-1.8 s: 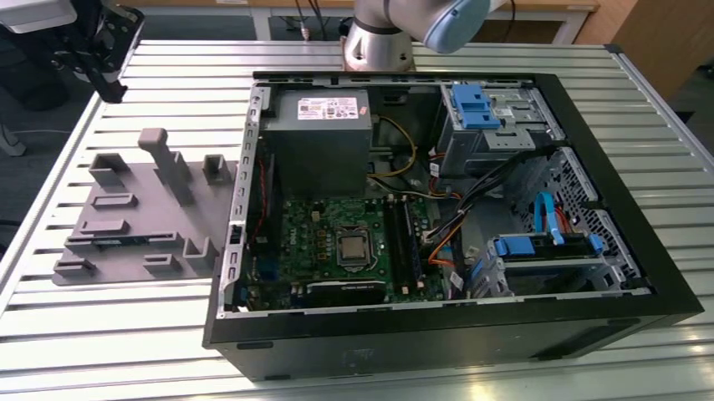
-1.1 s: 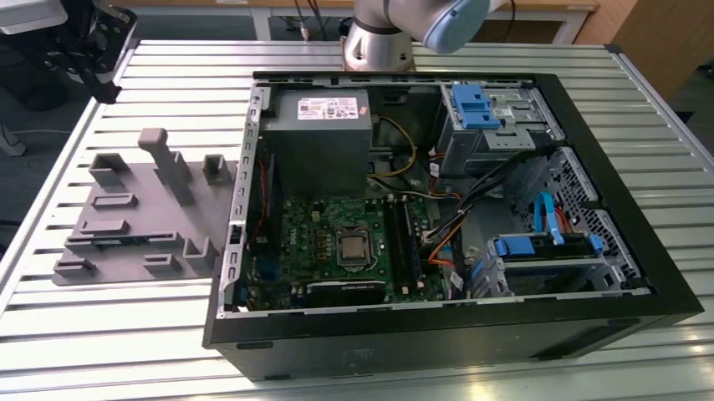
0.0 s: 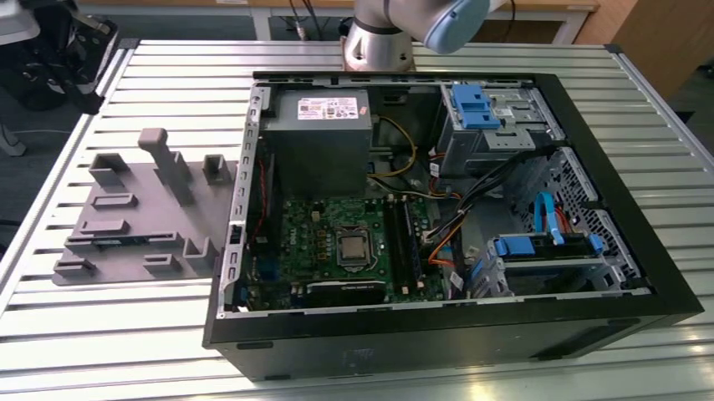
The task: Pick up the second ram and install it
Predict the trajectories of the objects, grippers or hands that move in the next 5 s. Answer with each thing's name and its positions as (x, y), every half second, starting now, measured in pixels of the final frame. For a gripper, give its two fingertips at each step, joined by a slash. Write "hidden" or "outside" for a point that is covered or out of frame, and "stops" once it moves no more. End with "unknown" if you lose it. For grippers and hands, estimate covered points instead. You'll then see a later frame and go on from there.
gripper: (100, 115)/(100, 115) (91, 123)/(90, 123) (82, 132)/(81, 132) (75, 138)/(74, 138) stops

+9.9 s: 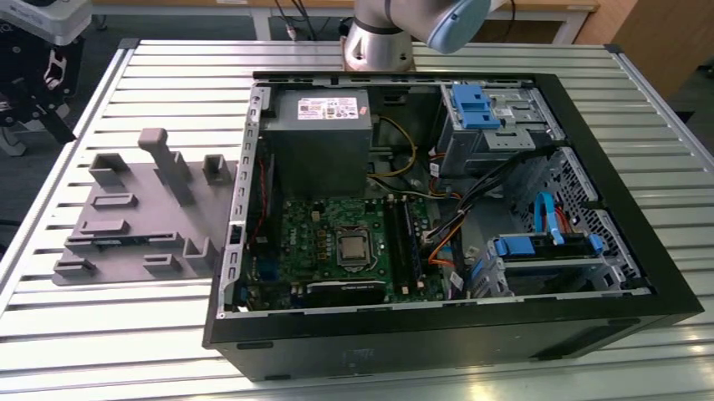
gripper: (72, 145)/(71, 145) (72, 146)/(72, 146) (72, 147)/(72, 147) (73, 147)/(72, 148) (73, 148)/(72, 149) (64, 150)/(64, 150) (64, 150)/(64, 151) (65, 148)/(60, 155) (67, 144)/(54, 163) (68, 147)/(56, 165) (70, 149)/(59, 168)

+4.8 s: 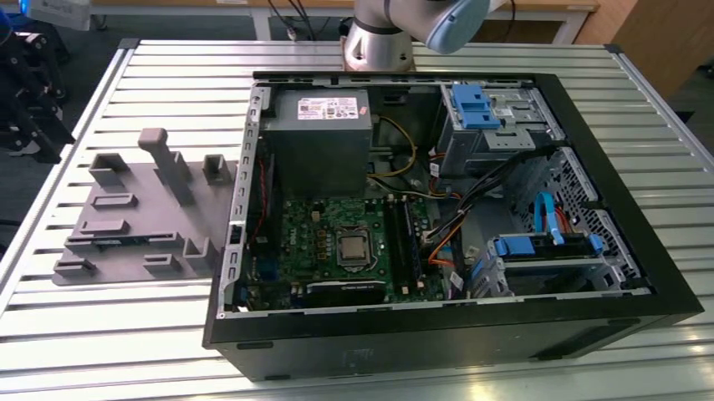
gripper: (70, 149)/(58, 167) (71, 150)/(59, 168) (71, 151)/(60, 169) (72, 152)/(61, 171) (74, 154)/(63, 172) (75, 156)/(64, 174) (77, 158)/(66, 176) (78, 162)/(68, 180) (80, 164)/(69, 182) stops

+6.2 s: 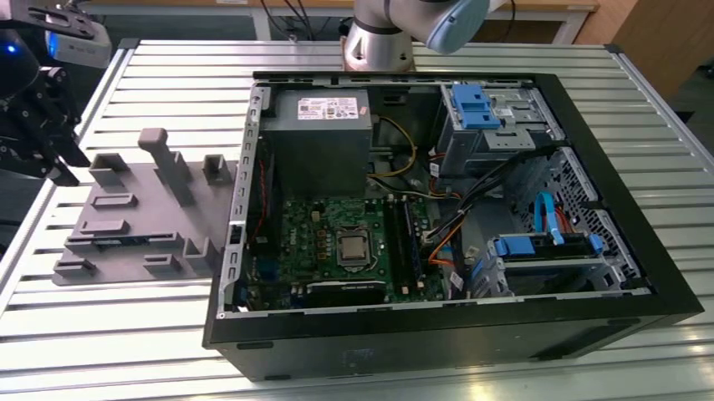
gripper: (85, 171)/(75, 189) (86, 172)/(76, 190) (87, 173)/(78, 191) (88, 176)/(78, 194) (87, 180)/(78, 198) (89, 184)/(80, 202) (91, 186)/(82, 204) (92, 187)/(83, 205) stops

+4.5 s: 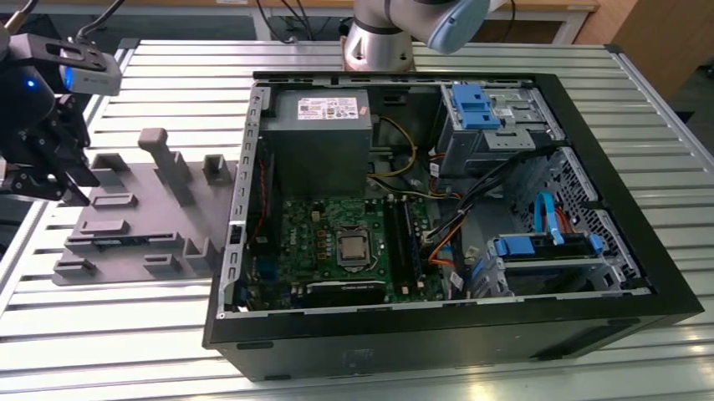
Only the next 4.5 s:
gripper: (94, 190)/(85, 208) (94, 191)/(86, 209) (95, 192)/(87, 210) (96, 193)/(88, 211) (98, 195)/(90, 212) (99, 197)/(91, 214) (100, 199)/(92, 217) (101, 202)/(93, 220) (102, 205)/(95, 223) (104, 208)/(96, 225)

